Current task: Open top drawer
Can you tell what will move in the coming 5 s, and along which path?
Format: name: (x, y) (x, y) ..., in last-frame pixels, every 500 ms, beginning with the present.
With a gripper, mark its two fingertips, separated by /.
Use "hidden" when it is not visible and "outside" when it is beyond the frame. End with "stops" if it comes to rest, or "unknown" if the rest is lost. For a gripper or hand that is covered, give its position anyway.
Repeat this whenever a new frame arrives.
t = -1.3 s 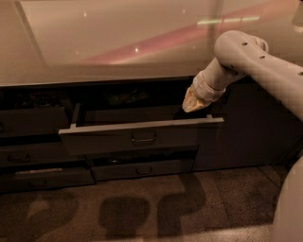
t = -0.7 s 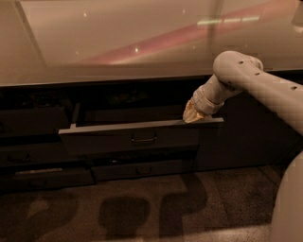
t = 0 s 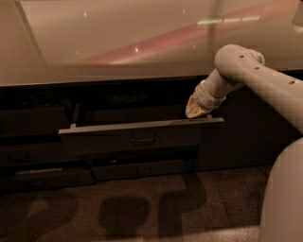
dark gray drawer: (141, 125) (141, 125) (141, 127) (141, 129) (141, 129) (141, 132) (143, 141) (144, 149) (145, 159) (145, 161) (146, 166)
green chip bag: (128, 95) (128, 96) (128, 98) (128, 100) (128, 100) (128, 104) (127, 112) (127, 121) (127, 132) (127, 134) (127, 139)
robot gripper: (186, 114)/(189, 117) (187, 117)/(190, 120) (187, 118)/(190, 121) (187, 120)/(190, 122) (187, 121)/(189, 124) (183, 110)/(193, 130) (183, 99)/(203, 142) (185, 106)/(205, 152) (195, 119)/(213, 171) (196, 124)/(213, 177) (198, 136)/(213, 188)

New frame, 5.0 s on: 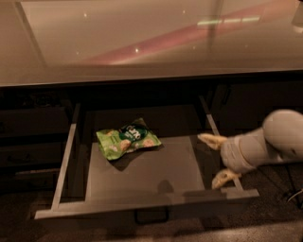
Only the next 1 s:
dark gray drawer: (146, 166) (149, 181) (149, 181)
green chip bag: (127, 139) (128, 156) (128, 156)
robot gripper: (198, 136)/(213, 188) (208, 152)/(227, 213) (206, 142)/(224, 203)

